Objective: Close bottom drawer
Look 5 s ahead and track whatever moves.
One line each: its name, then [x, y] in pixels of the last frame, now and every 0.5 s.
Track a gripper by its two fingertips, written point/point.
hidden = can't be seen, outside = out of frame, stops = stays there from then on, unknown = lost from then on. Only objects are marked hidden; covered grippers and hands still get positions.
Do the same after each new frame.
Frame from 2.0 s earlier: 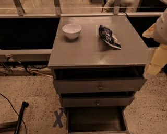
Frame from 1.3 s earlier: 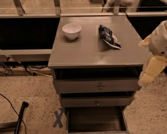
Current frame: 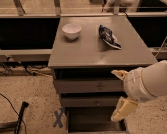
robot gripper with yellow fingers: [112, 72]/[113, 120] [123, 87]/[117, 127] [127, 96]/[119, 131] [127, 100]/[121, 132] [127, 105]/[122, 133] [120, 110]/[115, 133] [117, 120]/[112, 133] [116, 120]/[111, 133] [116, 120]/[111, 133] [117, 120]/[111, 133] [115, 121]/[111, 133]

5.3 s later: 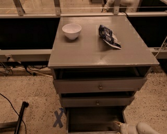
gray drawer with round knob: [97, 121] [96, 120] [96, 119] [96, 117] [96, 116] [96, 116] [96, 116] [96, 116] [96, 115] [96, 112] [96, 111]
robot gripper with yellow fingers: [114, 121]/[111, 133] [112, 122]/[110, 133] [110, 120]/[109, 133] [108, 116]/[107, 129] [107, 118]/[106, 131] [107, 125]/[106, 133] [106, 133]/[106, 133] [106, 132]/[105, 133] [105, 129]/[105, 130] [105, 124]/[105, 126] [103, 123]/[103, 124]

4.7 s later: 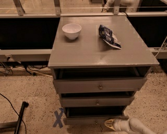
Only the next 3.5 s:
gray drawer with round knob: [96, 111] [96, 111] [95, 109] [95, 107] stops
robot gripper with yellow fingers: [105, 123]/[105, 124] [102, 123]/[102, 124] [101, 122]/[101, 124] [101, 122]/[101, 123] [100, 119]/[100, 120] [100, 116]/[100, 118] [99, 115]/[99, 117] [102, 119]/[102, 120]

